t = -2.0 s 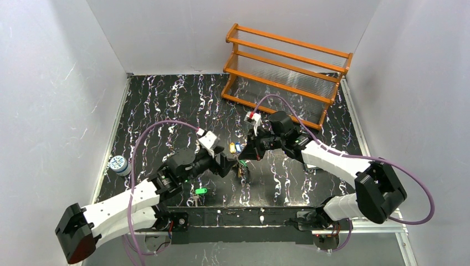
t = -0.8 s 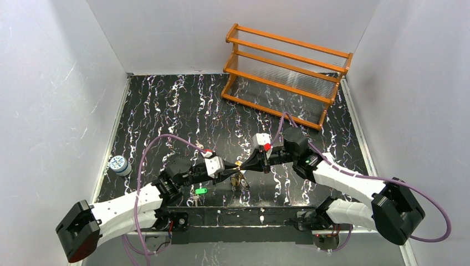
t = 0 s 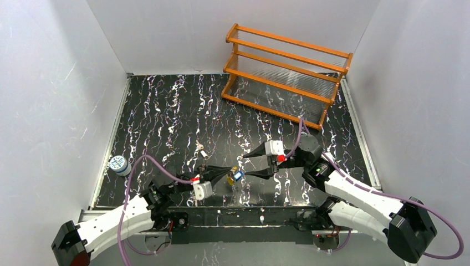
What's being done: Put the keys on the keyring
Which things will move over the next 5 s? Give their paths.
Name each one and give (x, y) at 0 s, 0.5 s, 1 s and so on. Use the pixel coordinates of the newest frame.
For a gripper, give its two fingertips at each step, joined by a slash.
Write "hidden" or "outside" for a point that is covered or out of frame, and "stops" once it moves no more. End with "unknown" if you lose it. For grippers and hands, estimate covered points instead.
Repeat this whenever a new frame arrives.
keyring with tagged keys: (235, 176) (234, 178) (227, 171) (226, 172) (232, 167) (235, 166) (235, 166) (235, 166) (235, 163) (223, 146) (224, 152)
robot's left gripper: (232, 168)/(232, 169) (231, 168)/(231, 169) (225, 159)/(225, 160) (220, 157)/(221, 159) (229, 157)/(229, 158) (231, 148)/(231, 149) (232, 148)/(232, 149) (231, 155)/(232, 156) (230, 151)/(231, 152) (219, 135)/(220, 136) (231, 149)/(232, 150)
robot's right gripper: (244, 172)/(243, 157) (241, 174)/(239, 162) (238, 165)/(238, 154) (235, 156)/(235, 144) (234, 156)/(234, 145) (239, 136)/(245, 130) (239, 138)/(244, 137) (236, 147)/(240, 148) (246, 152)/(250, 154) (248, 149)/(253, 150) (246, 151)/(253, 150)

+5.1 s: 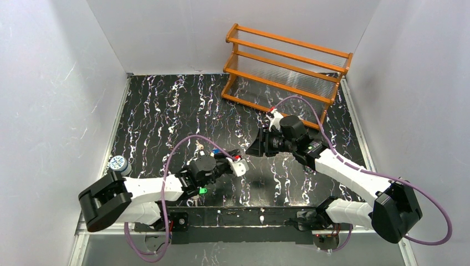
keyring with tagged keys: (225, 154) (220, 157) (222, 158) (222, 159) (222, 160) (223, 160) (232, 159) (240, 161) (241, 168) (239, 169) (237, 170)
robot's left gripper: (237, 150)/(237, 151) (236, 158)/(237, 158) (237, 156)/(238, 157) (238, 157)/(239, 158) (239, 158)/(239, 159) (240, 159)/(240, 160) (231, 149)/(243, 164) (229, 146)/(238, 158) (236, 153)/(238, 159) (236, 156)/(238, 162) (239, 154)/(240, 158)
robot's right gripper: (246, 151)/(253, 151) (245, 153)/(249, 153) (238, 157)/(244, 161) (238, 155)/(242, 158) (236, 154)/(239, 158) (238, 156)/(238, 156) (242, 146)/(242, 146) (245, 147)/(245, 147) (241, 151)/(241, 151) stops

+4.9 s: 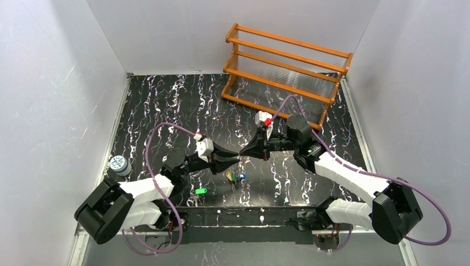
keyring with tagged keys: (237, 170) (238, 170) (238, 170) (231, 163) (229, 167) (228, 171) (228, 172) (227, 172) (228, 172) (229, 172) (232, 170)
robot's left gripper: (238, 154)/(240, 158) (240, 153)/(240, 156) (240, 153)/(240, 154) (236, 143)/(237, 143) (233, 154)/(234, 155) (238, 160)/(238, 161) (239, 162)/(239, 163) (239, 162)/(239, 163) (239, 161)/(240, 162) (238, 157)/(240, 163) (230, 157)/(235, 169)
robot's right gripper: (239, 152)/(239, 152) (239, 152)/(239, 152) (240, 153)/(240, 149) (243, 158)/(246, 147) stops

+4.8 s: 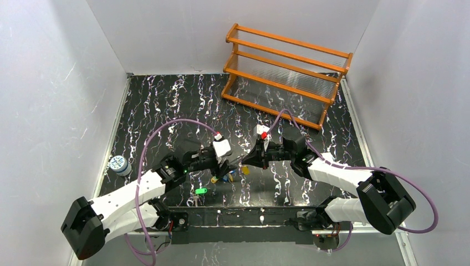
robot's right gripper: (241, 161)/(241, 161) (241, 159)/(241, 159) (240, 159)/(240, 159) (237, 156)/(237, 156) (235, 153)/(235, 153) (234, 151)/(234, 151) (236, 152)/(236, 152) (235, 151)/(235, 151) (235, 150)/(235, 150) (236, 149)/(236, 149) (239, 153)/(239, 153)

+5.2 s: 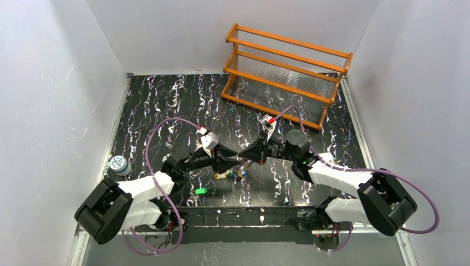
robot's left gripper: (237, 153)/(240, 161) (240, 156)/(241, 159) (241, 156)/(242, 158) (241, 157)/(241, 158) (236, 147)/(236, 148) (234, 157)/(234, 158) (238, 162)/(239, 163) stops
robot's right gripper: (239, 153)/(239, 153) (239, 154)/(239, 154) (239, 154)/(239, 154) (239, 154)/(242, 148) (242, 153)/(248, 142) (244, 161)/(246, 150) (240, 166)/(240, 158) (238, 163)/(238, 157) (241, 162)/(242, 155) (241, 166)/(241, 161) (239, 164)/(239, 164)

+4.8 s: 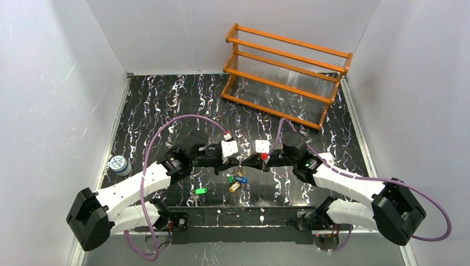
robot's left gripper: (239, 163)/(239, 164) (230, 156)/(234, 167) (233, 160)/(237, 170) (237, 164)/(239, 169) (231, 166)/(234, 172) (234, 167)/(235, 169) stops

